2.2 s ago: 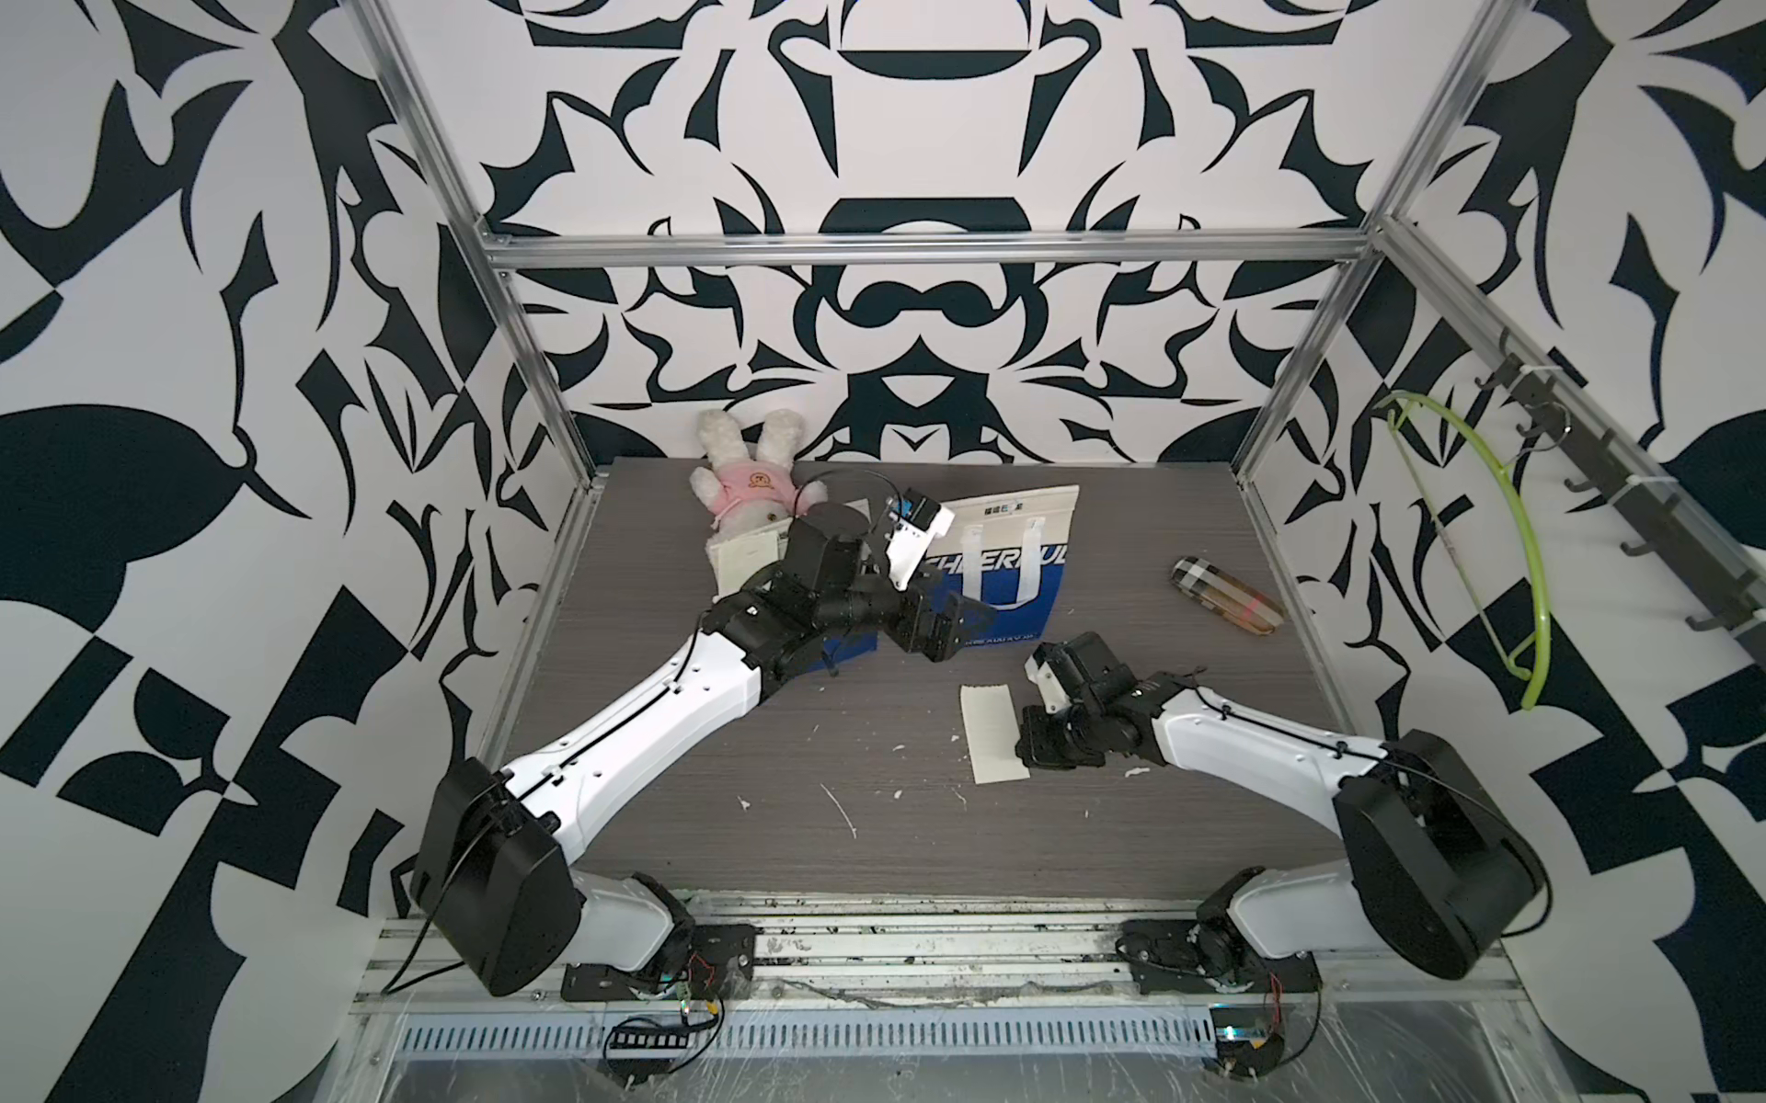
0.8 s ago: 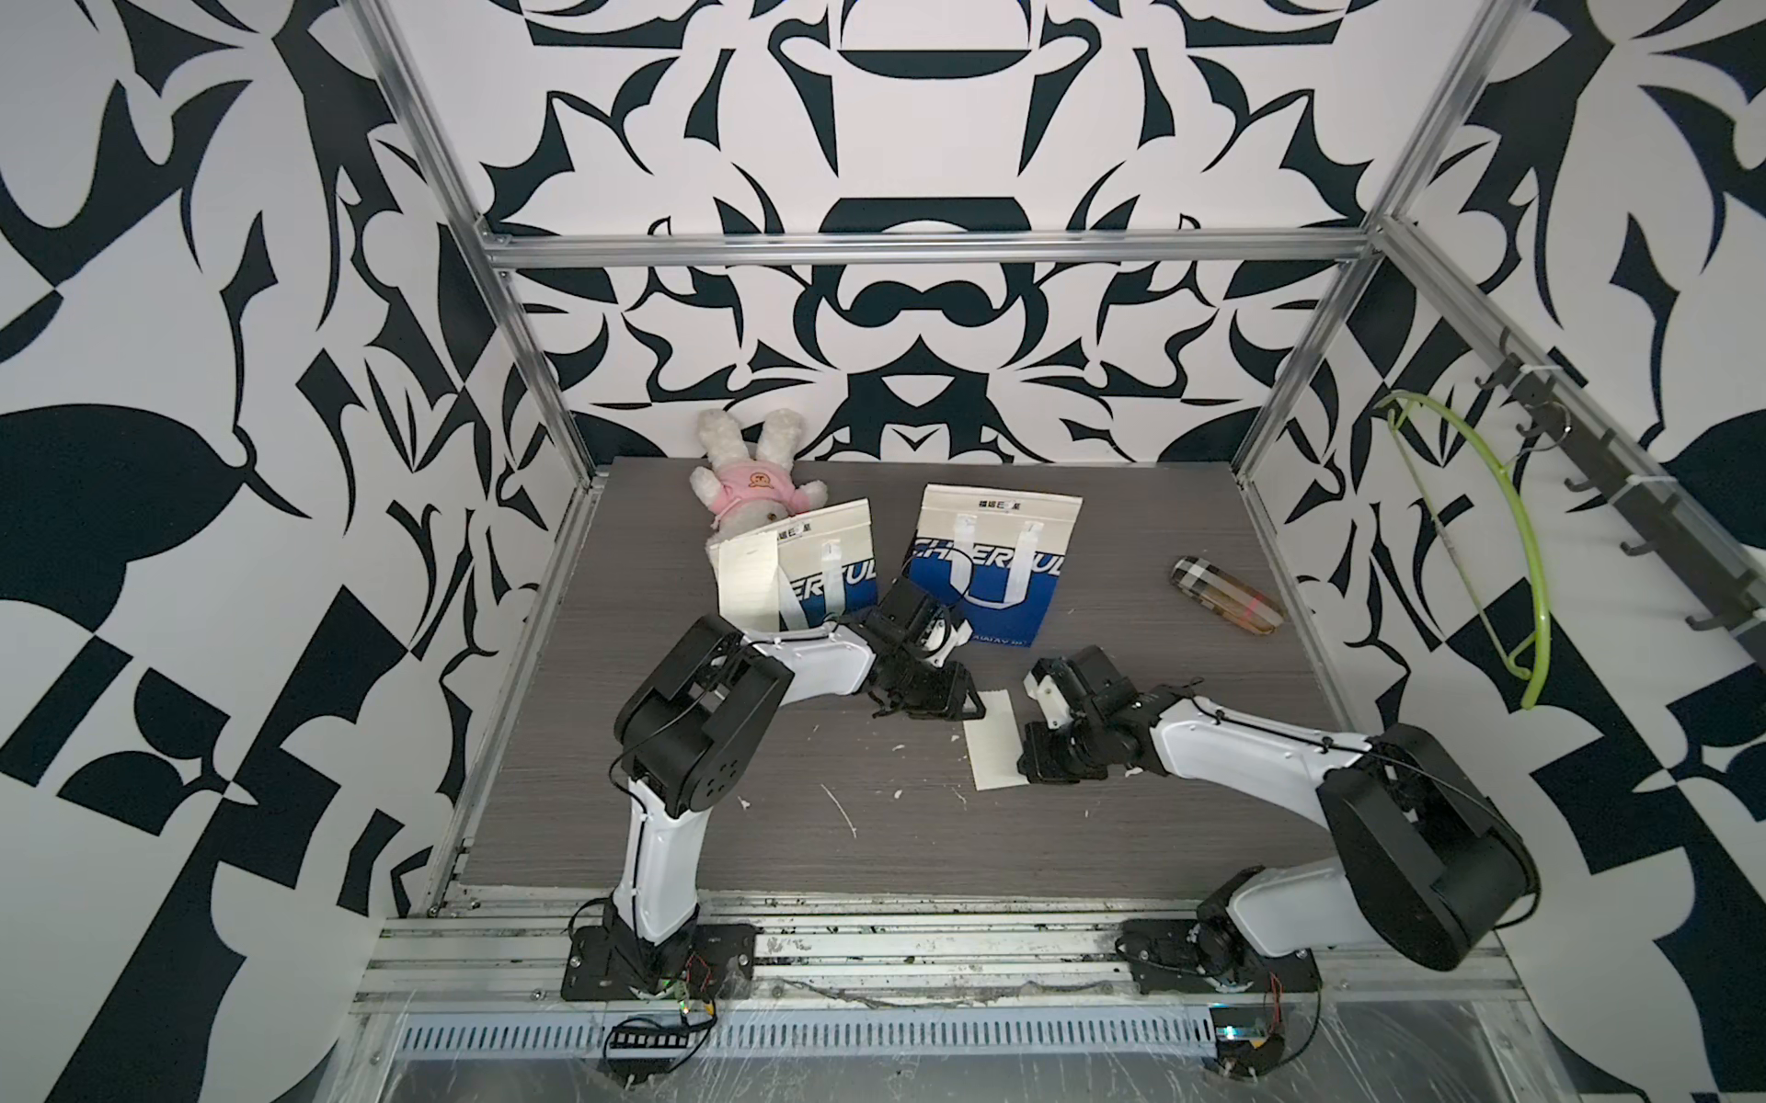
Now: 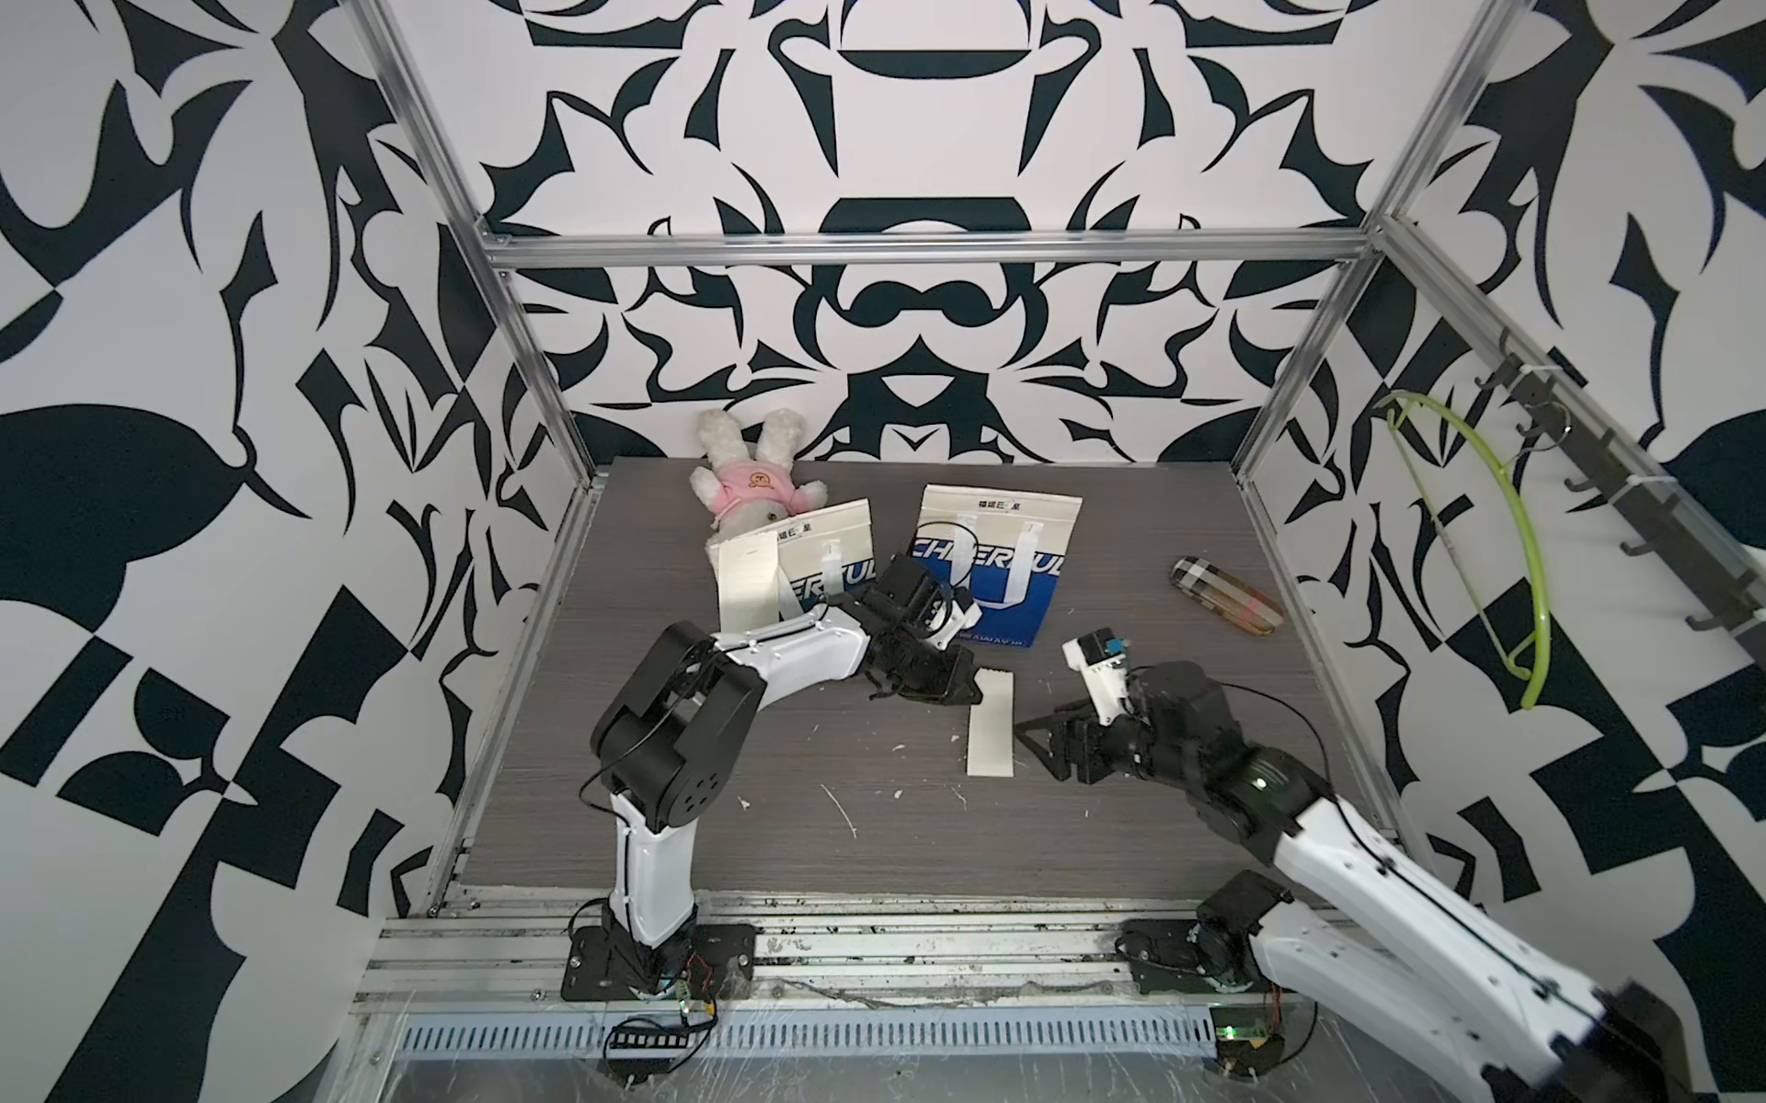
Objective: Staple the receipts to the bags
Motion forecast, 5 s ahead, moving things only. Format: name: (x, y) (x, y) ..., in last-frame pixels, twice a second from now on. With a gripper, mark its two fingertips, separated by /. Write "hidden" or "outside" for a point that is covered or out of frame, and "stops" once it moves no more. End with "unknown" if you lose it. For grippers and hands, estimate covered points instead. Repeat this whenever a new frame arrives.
cream paper receipt: (991, 722) (1003, 676) (987, 677) (981, 666) (980, 656) (983, 640) (984, 584) (974, 559) (974, 550) (965, 549) (960, 547)
left gripper: (982, 692)/(977, 700) (997, 648)/(993, 656) (986, 648)/(983, 656) (974, 642)/(969, 650) (967, 633)/(961, 642) (962, 613)/(951, 625) (950, 491)/(923, 514) (939, 515)/(918, 539) (950, 534)/(930, 552) (956, 524)/(942, 537) (961, 516)/(950, 527)
right gripper: (1051, 772)/(1013, 728) (1045, 766)/(1004, 721) (1028, 731)/(988, 699) (1029, 709)/(1001, 682) (1013, 680)/(990, 658) (998, 640)/(983, 626) (994, 586)/(983, 570) (982, 561)/(971, 548) (982, 553)/(971, 539) (976, 545)/(965, 531) (971, 542)/(961, 528)

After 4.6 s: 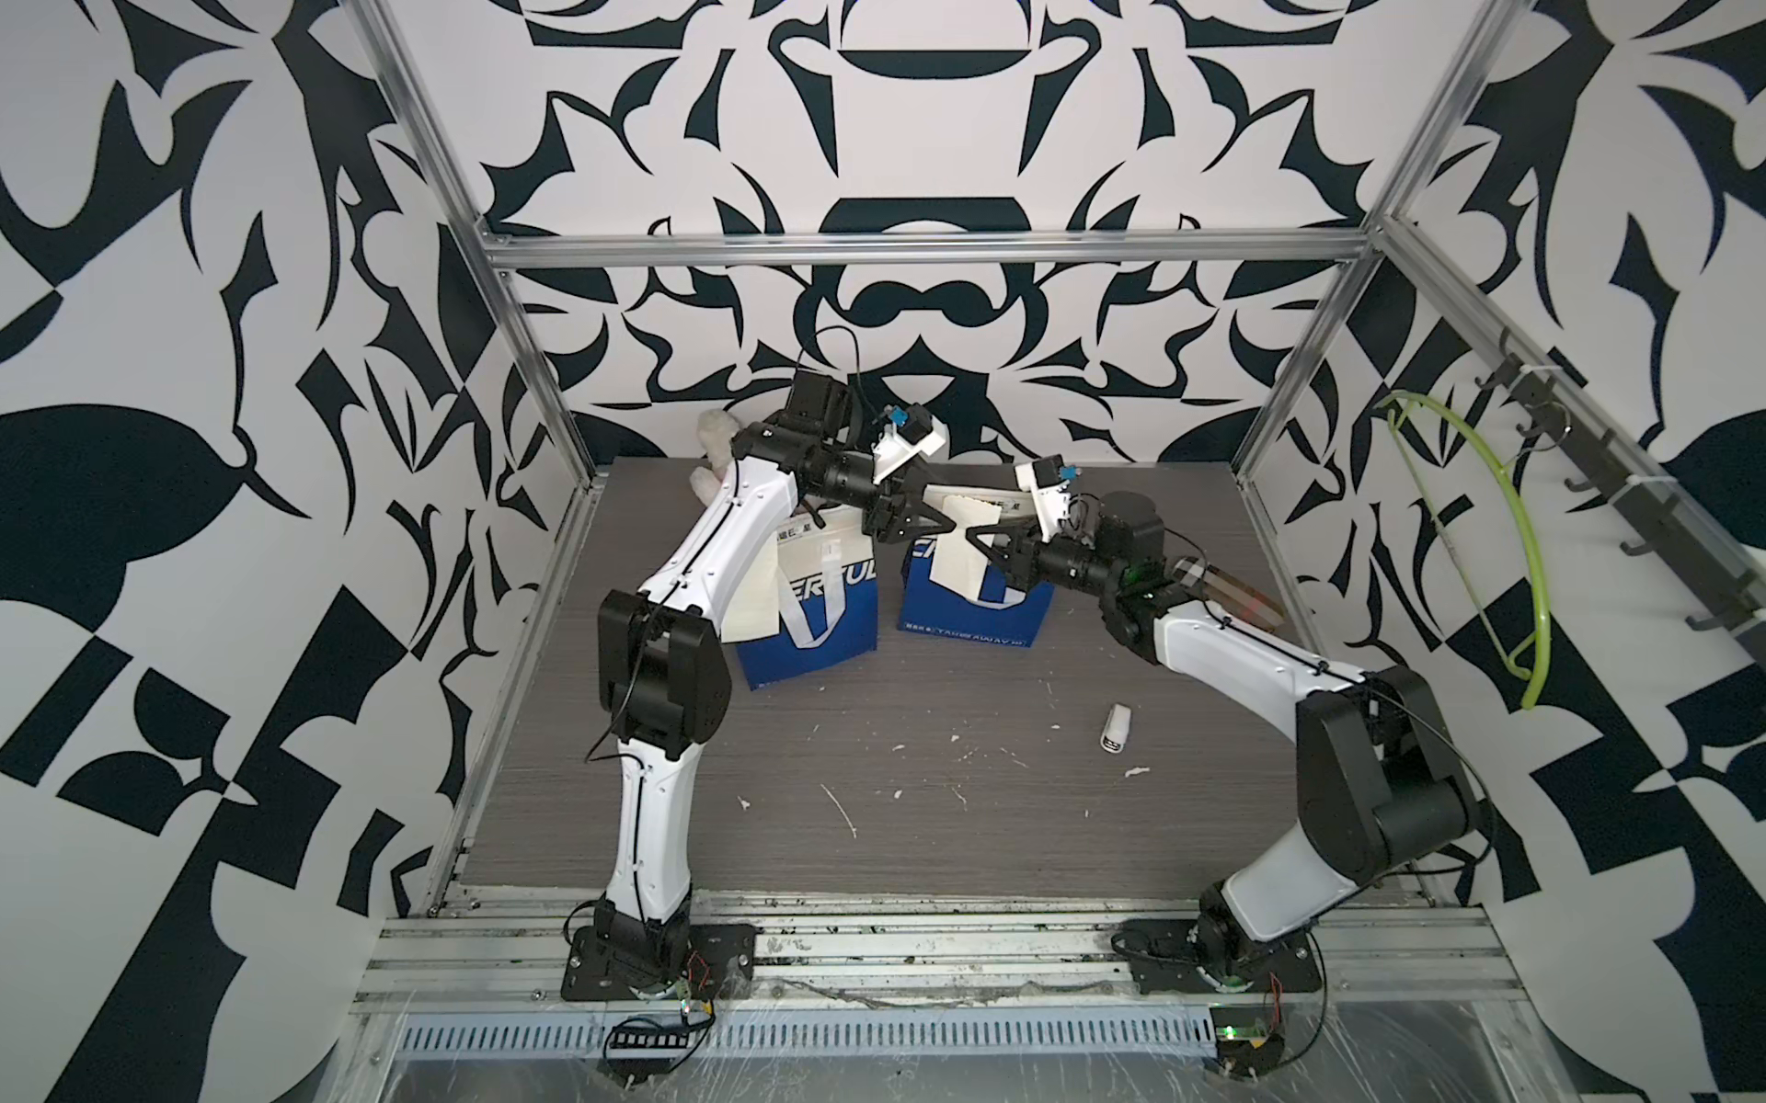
small white stapler: (1115, 728) (1115, 728) (1115, 728) (1115, 728) (1115, 728) (1115, 728) (1115, 728) (1118, 728) (1123, 728) (1120, 574) (1007, 496)
right gripper: (974, 543)/(963, 529) (970, 541)/(961, 527) (965, 548)/(956, 531) (1041, 592)/(1024, 561) (1124, 676)/(1100, 651) (1135, 721)/(1107, 710) (1132, 722)/(1104, 711) (1133, 724)/(1106, 714) (1137, 725)/(1109, 717) (1126, 593)/(1112, 576) (1007, 513)/(993, 499)

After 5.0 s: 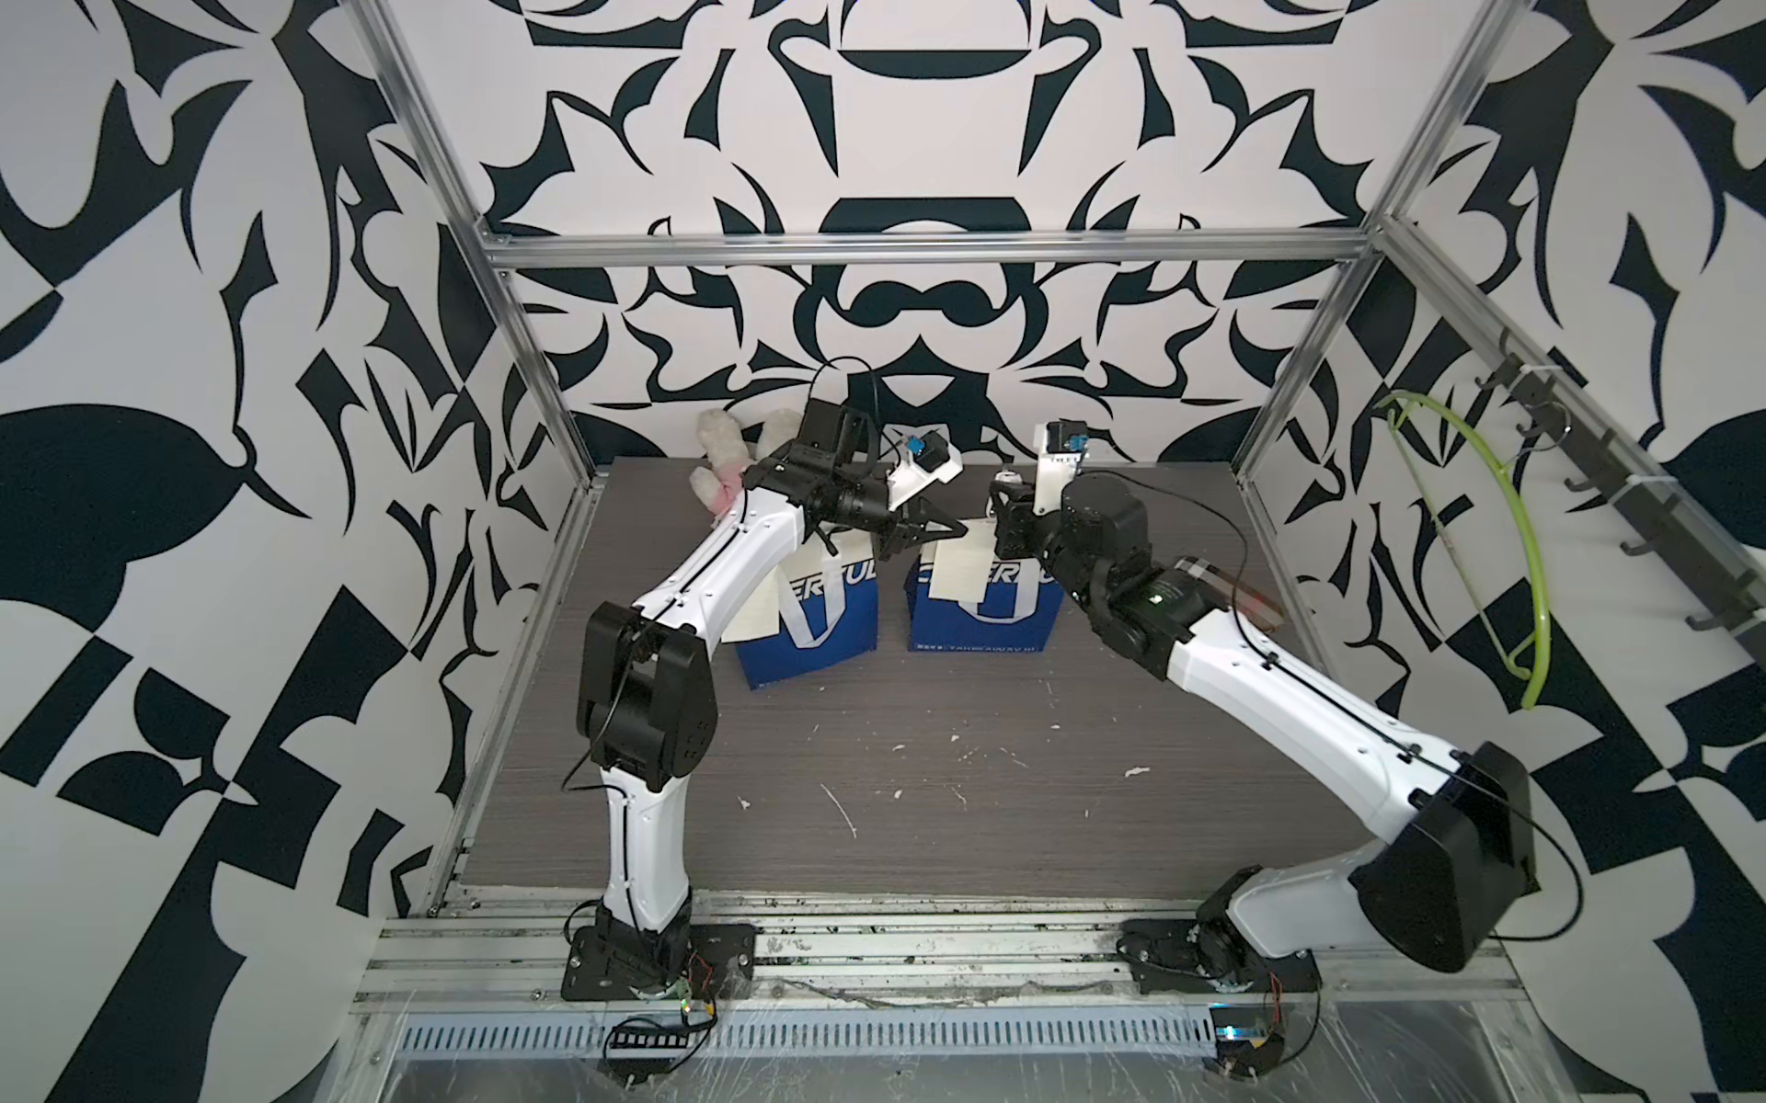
small white stapler: (1007, 496) (991, 488) (988, 494) (985, 501) (986, 507) (997, 513) (1024, 552) (1067, 720) (1101, 855) stops
right gripper: (1007, 513)/(993, 499) (991, 505)/(980, 491) (985, 510)/(974, 496) (982, 518)/(970, 504) (979, 529)/(962, 510) (1003, 537)/(979, 504) (1063, 545)/(1036, 503) (1083, 622)/(1055, 591) (1101, 708)/(1071, 692) (1112, 809)/(1070, 824) (1108, 823)/(1060, 845)

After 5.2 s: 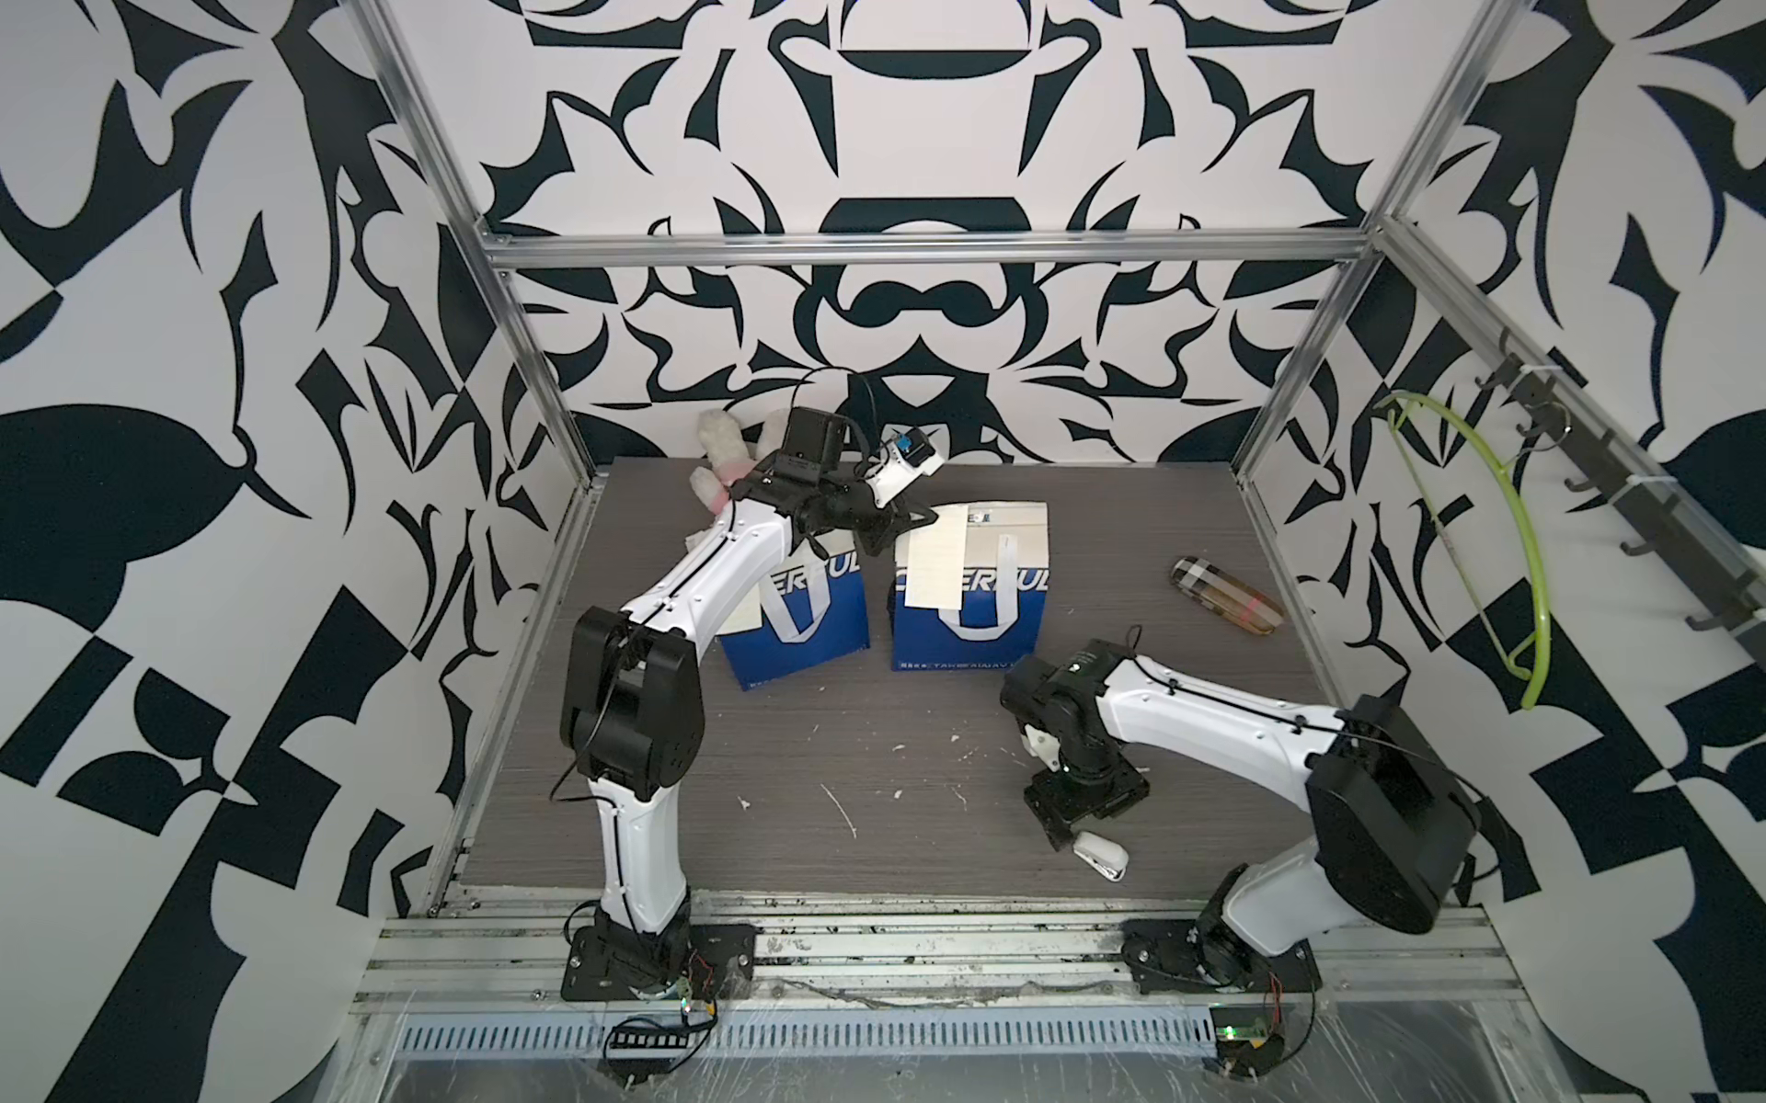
small white stapler: (1101, 855) (1103, 855) (1096, 841) (1075, 734) (1013, 558) (983, 493) (1079, 554) (1077, 673) (1076, 745) stops
right gripper: (1107, 824)/(1057, 847) (1117, 840)/(1072, 855) (1112, 830)/(1076, 835) (1087, 735)/(1066, 724) (1024, 566)/(1010, 547) (994, 501)/(980, 482) (1093, 555)/(1075, 540) (1095, 665)/(1069, 657) (1098, 720)/(1066, 717) (1111, 706)/(1081, 703) (1095, 750)/(1065, 739)

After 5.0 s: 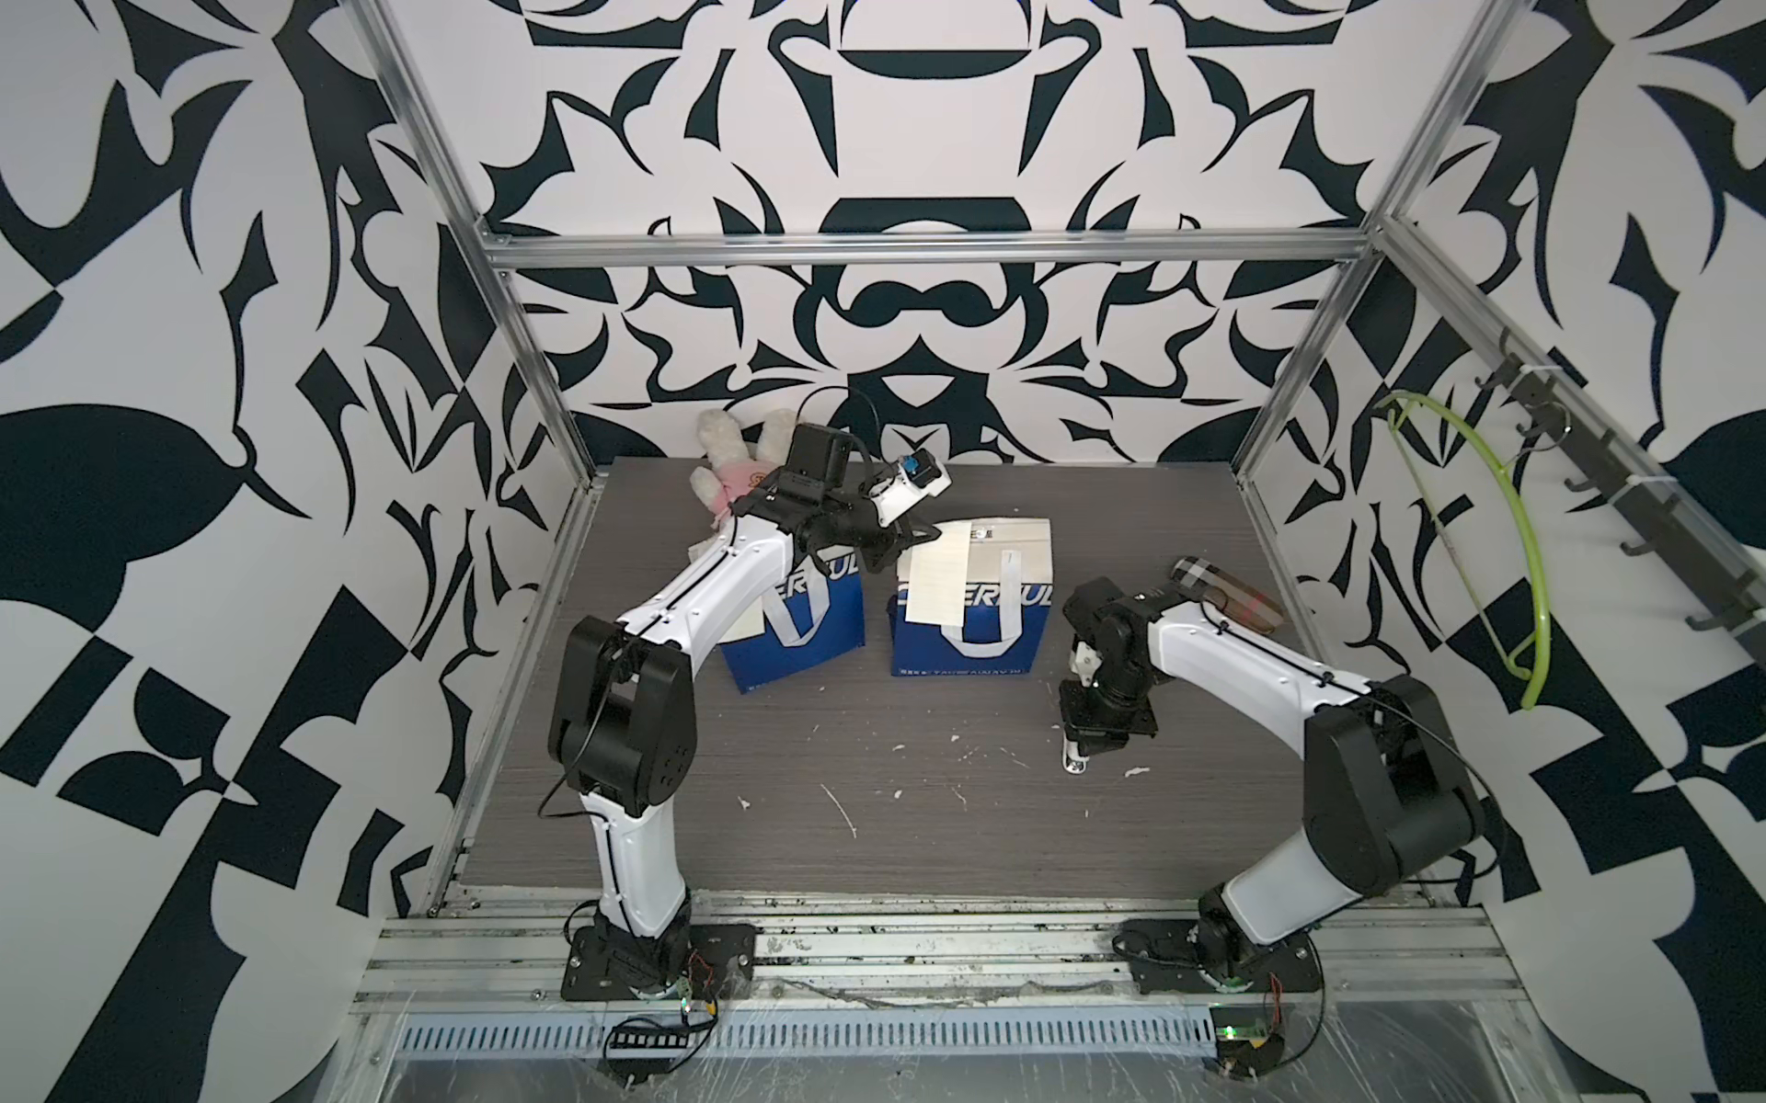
small white stapler: (1076, 745) (1076, 745) (1076, 745) (1076, 745) (1076, 745) (1078, 701) (1014, 560) (968, 496) hidden hidden hidden
right gripper: (1095, 750)/(1065, 739) (1093, 753)/(1062, 739) (1093, 758)/(1062, 745) (1090, 731)/(1057, 725) (1093, 733)/(1057, 731) (1091, 700)/(1065, 691) (1018, 571)/(1003, 557) (966, 513)/(955, 496) stops

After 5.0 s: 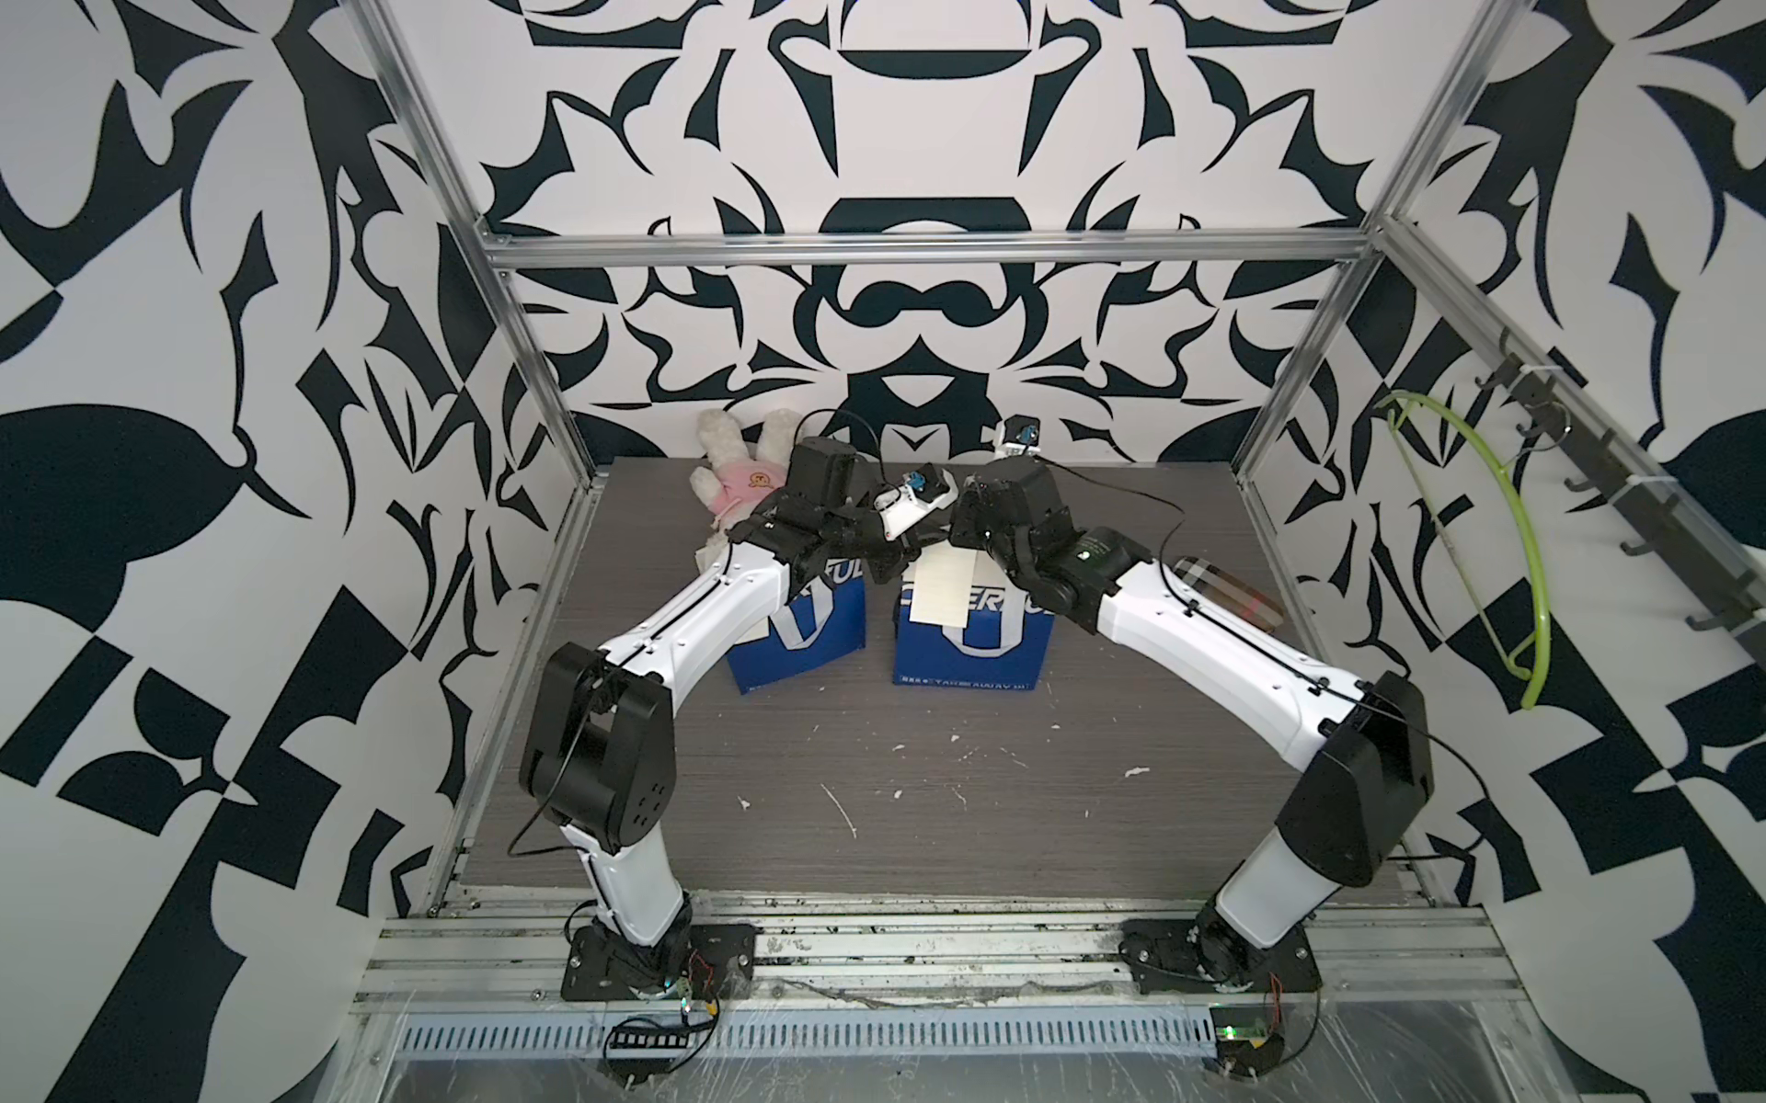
small white stapler: hidden hidden hidden hidden hidden hidden hidden hidden (996, 512) (981, 559) (980, 538)
right gripper: (960, 524)/(949, 507) (967, 520)/(956, 504) (967, 516)/(956, 500) (960, 517)/(949, 501) (963, 524)/(952, 507) (977, 502)/(966, 485) (971, 510)/(960, 493) (981, 514)/(969, 498) (996, 528)/(982, 511) (984, 572)/(970, 556) (982, 552)/(969, 536)

